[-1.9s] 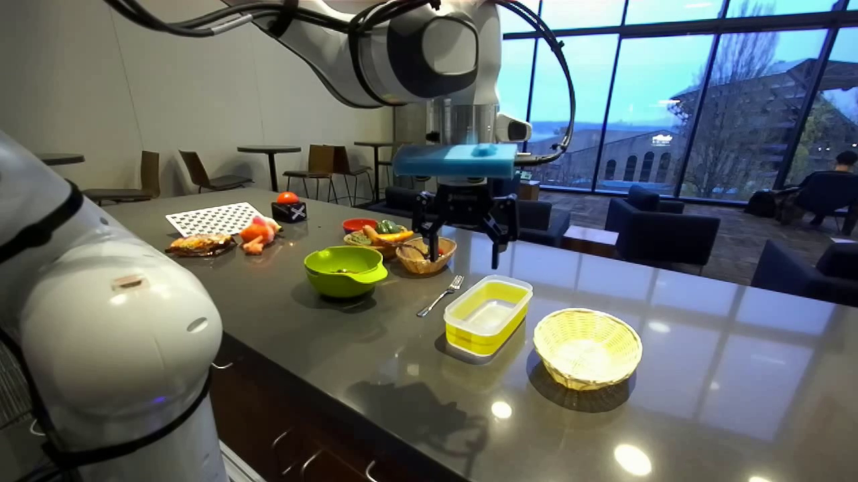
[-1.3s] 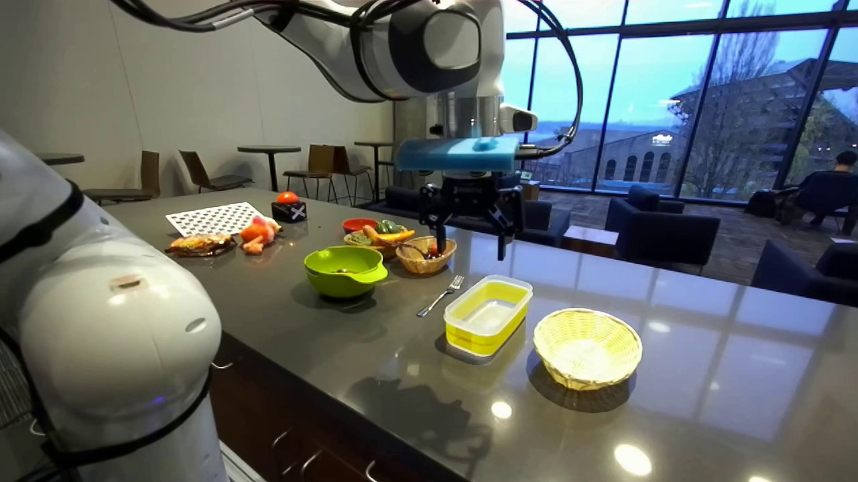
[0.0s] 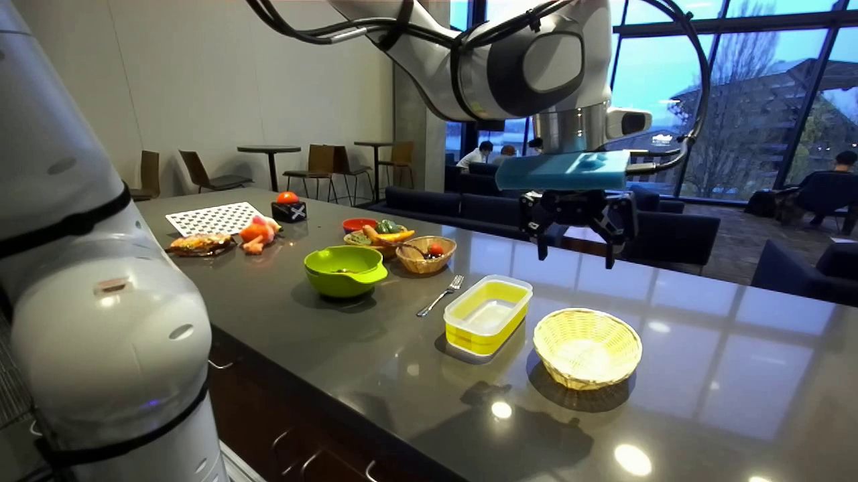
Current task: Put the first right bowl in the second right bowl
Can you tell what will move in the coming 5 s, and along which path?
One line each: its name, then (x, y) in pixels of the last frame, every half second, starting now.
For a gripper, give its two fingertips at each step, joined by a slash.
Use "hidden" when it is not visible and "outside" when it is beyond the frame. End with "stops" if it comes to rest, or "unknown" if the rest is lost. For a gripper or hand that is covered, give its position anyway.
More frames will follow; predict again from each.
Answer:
pale wicker basket: (587, 348) (587, 348) (587, 348) (587, 348) (587, 348) (587, 348) (587, 348) (587, 348) (592, 349) (599, 349) (613, 351)
gripper: (608, 265)/(546, 259) (613, 299)/(553, 285) (615, 342)/(557, 322) (635, 372)/(575, 347) (653, 354)/(592, 331) (650, 353)/(591, 329) (644, 350)/(587, 327) (648, 352)/(593, 328) (663, 380)/(607, 353) (673, 392)/(628, 369) (664, 383)/(649, 375)

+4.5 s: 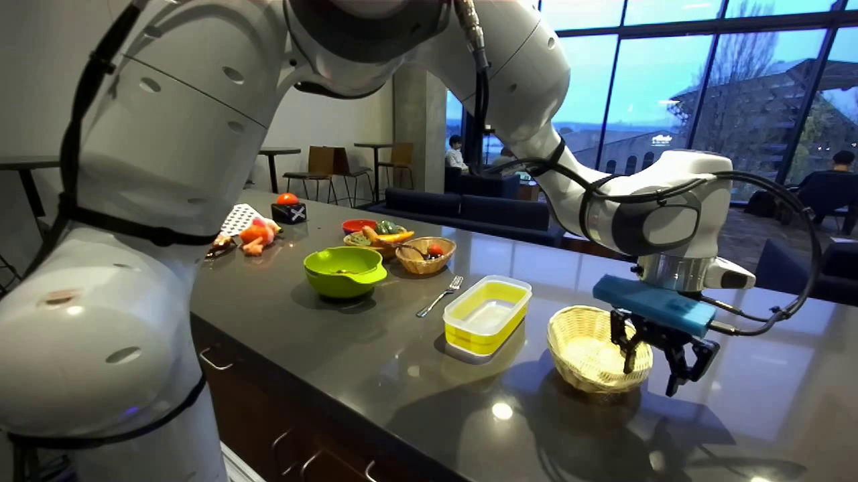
pale wicker basket: (599, 349) (613, 351) (615, 352) (617, 349) (619, 347) (625, 351) stops
gripper: (673, 391)/(630, 370) (665, 382)/(650, 375) (669, 374)/(657, 369) (671, 365)/(660, 360) (675, 356)/(663, 351) (679, 342)/(667, 338) (691, 351)/(656, 337) (694, 374)/(633, 348) (684, 394)/(624, 370) (677, 389)/(644, 376) (673, 377)/(658, 372)

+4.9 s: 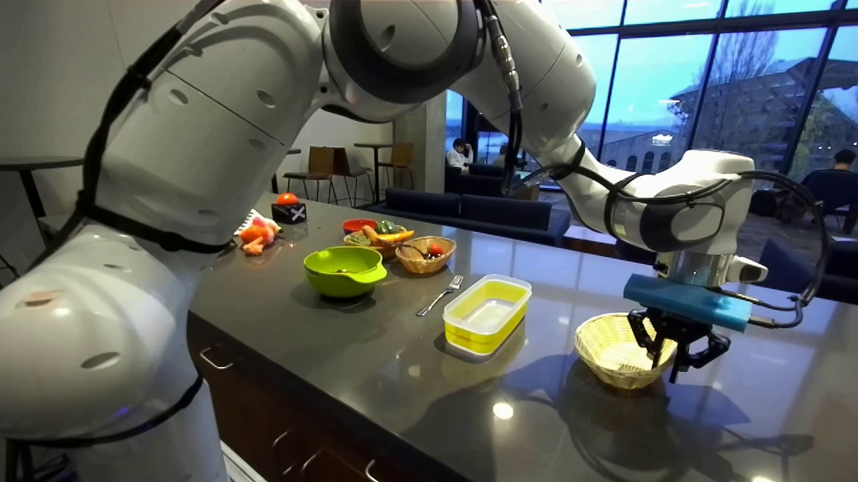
pale wicker basket: (626, 349) (632, 345) (643, 339) (636, 334) (628, 329) (632, 328) (630, 327) (608, 308) (582, 291) (542, 275) (507, 269)
gripper: (673, 380)/(657, 373) (677, 361)/(671, 359) (690, 346)/(684, 344) (682, 341)/(676, 339) (672, 331)/(666, 329) (677, 331)/(671, 329) (663, 324)/(657, 323) (650, 308)/(645, 307) (624, 287)/(619, 285) (585, 277)/(580, 275) (544, 279)/(539, 277)

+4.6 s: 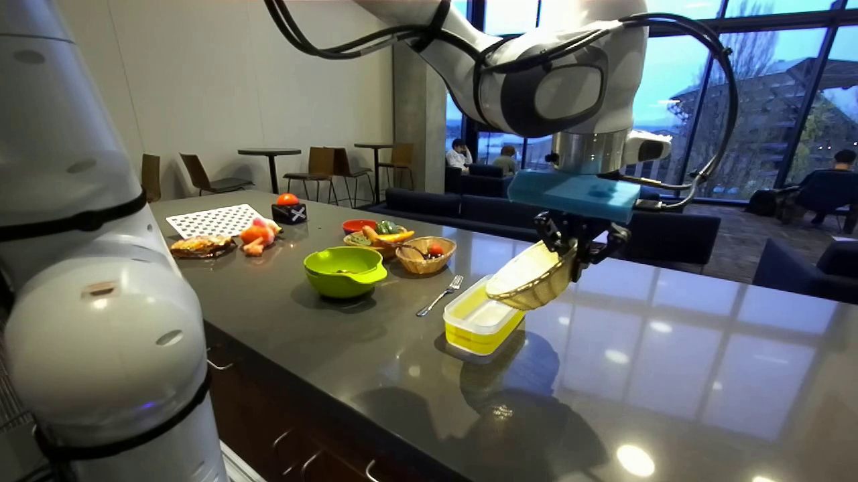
pale wicker basket: (532, 274) (501, 268) (492, 256) (493, 248) (496, 250) (496, 260) (493, 270) (483, 278) (478, 280) (483, 278) (491, 274)
gripper: (576, 279)/(571, 277) (539, 277)/(534, 276) (527, 267)/(522, 266) (528, 259)/(524, 257) (525, 262)/(521, 260) (524, 272)/(520, 270) (521, 286)/(518, 283) (510, 294)/(506, 292) (500, 301)/(497, 298) (505, 298)/(502, 295) (513, 297)/(510, 294)

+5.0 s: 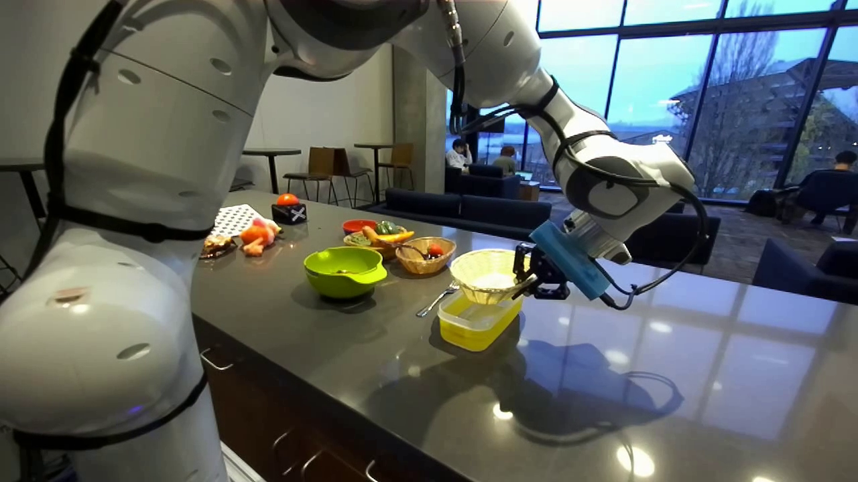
pale wicker basket: (491, 274) (489, 281) (488, 283) (483, 284) (476, 286) (468, 289) (458, 292) stops
yellow plastic container: (481, 312) (481, 312) (480, 312) (477, 313) (473, 313) (469, 315) stops
gripper: (513, 297)/(510, 294) (511, 303)/(509, 300) (511, 306)/(509, 302) (507, 309)/(505, 305) (501, 307)/(498, 304) (492, 309)/(489, 306) (481, 311)/(478, 307) (486, 315)/(466, 297) (502, 312)/(466, 283) (531, 311)/(489, 284) (557, 325)/(512, 294)

